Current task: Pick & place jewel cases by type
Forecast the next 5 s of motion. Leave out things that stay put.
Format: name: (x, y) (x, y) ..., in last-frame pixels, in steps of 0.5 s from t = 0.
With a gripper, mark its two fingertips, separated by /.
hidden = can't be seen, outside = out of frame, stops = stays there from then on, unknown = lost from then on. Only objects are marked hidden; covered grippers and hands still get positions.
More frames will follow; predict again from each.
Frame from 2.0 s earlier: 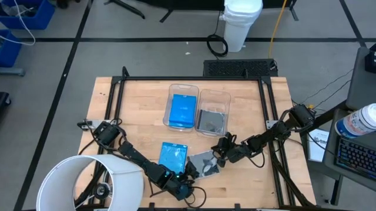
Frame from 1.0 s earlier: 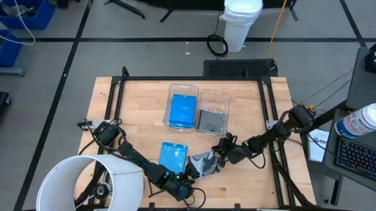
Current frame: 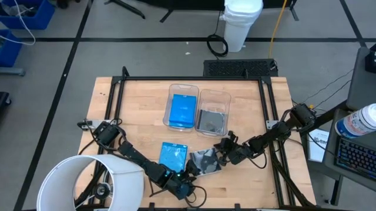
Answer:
robot's right gripper: (214, 148)/(214, 148) (214, 149)/(214, 149) (215, 148)/(215, 148) (214, 149)/(214, 149) (214, 149)/(214, 149) (215, 147)/(215, 147) (216, 145)/(216, 145) stops

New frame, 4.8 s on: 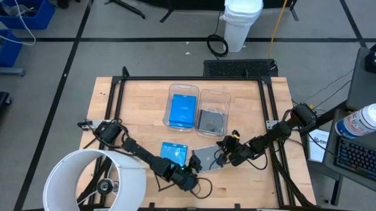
grey jewel case: (208, 159) (208, 159) (209, 159) (209, 159) (208, 159) (207, 158) (206, 156) (207, 155) (207, 155) (210, 151) (211, 151)
robot's left gripper: (200, 167)/(194, 175) (199, 167)/(194, 175) (199, 168)/(194, 176) (200, 168)/(194, 176) (200, 168)/(194, 176) (199, 165)/(194, 172) (201, 159)/(197, 165) (202, 156)/(198, 162) (201, 157)/(198, 163) (201, 154)/(198, 159) (201, 157)/(197, 163)
robot's right gripper: (217, 144)/(217, 144) (217, 143)/(217, 143) (219, 141)/(219, 141) (217, 144)/(217, 144) (216, 145)/(216, 145) (217, 146)/(217, 146) (217, 147)/(217, 147) (216, 148)/(216, 148) (215, 148)/(215, 148) (214, 151)/(214, 151) (218, 144)/(218, 144)

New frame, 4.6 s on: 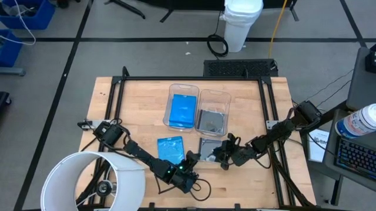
grey jewel case: (210, 151) (211, 151) (210, 153) (209, 157) (208, 162) (207, 164) (207, 164) (208, 166) (210, 168) (211, 169) (213, 171)
robot's left gripper: (201, 154)/(198, 159) (201, 158)/(197, 164) (201, 158)/(197, 164) (197, 161)/(192, 167) (193, 168)/(188, 175) (194, 166)/(188, 174) (194, 165)/(188, 173) (198, 163)/(193, 171) (200, 162)/(196, 170) (202, 162)/(199, 169) (203, 162)/(199, 169)
robot's right gripper: (213, 151)/(213, 151) (220, 142)/(220, 142) (219, 147)/(219, 147) (219, 155)/(219, 155) (217, 155)/(217, 155) (220, 152)/(220, 152) (219, 153)/(219, 153) stops

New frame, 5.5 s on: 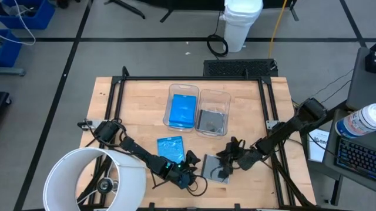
robot's right gripper: (216, 155)/(216, 155) (230, 171)/(230, 171) (229, 170)/(229, 170) (227, 169)/(227, 169) (226, 168)/(226, 168) (226, 168)/(226, 168) (225, 168)/(225, 168) (223, 167)/(223, 167) stops

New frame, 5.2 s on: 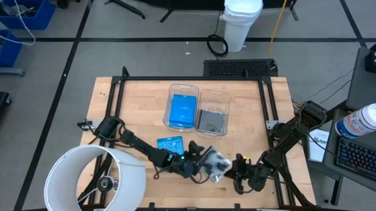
grey jewel case: (214, 165) (221, 164) (225, 164) stops
robot's left gripper: (206, 150)/(203, 157) (209, 154)/(206, 162) (210, 155)/(207, 163) (212, 155)/(209, 164) (214, 157)/(211, 166) (215, 160)/(211, 168) (216, 160)/(212, 168) (218, 159)/(213, 168) (219, 161)/(213, 169) (218, 157)/(213, 166) (213, 156)/(210, 167)
robot's right gripper: (220, 170)/(220, 170) (218, 170)/(218, 170) (219, 178)/(219, 174) (210, 188)/(213, 175) (210, 182)/(215, 171) (217, 176)/(222, 168) (230, 168)/(234, 161) (229, 160)/(230, 156) (230, 157)/(229, 153) (229, 159)/(230, 156) (230, 159)/(231, 158)

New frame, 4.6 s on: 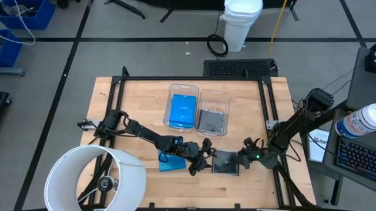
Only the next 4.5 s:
grey jewel case: (226, 162) (226, 162) (225, 164) (224, 162) (220, 155) stops
robot's left gripper: (218, 157)/(213, 166) (212, 157)/(209, 168) (211, 152)/(210, 164) (210, 156)/(209, 167) (212, 152)/(213, 163) (210, 149)/(211, 159) (210, 153)/(210, 156) stops
robot's right gripper: (229, 159)/(230, 156) (230, 159)/(230, 159) (231, 161)/(231, 161) (231, 164)/(231, 164) (227, 161)/(227, 161) (224, 164)/(224, 164) (225, 167)/(224, 159) (230, 160)/(232, 151) (225, 158)/(226, 150) (225, 155)/(225, 154)

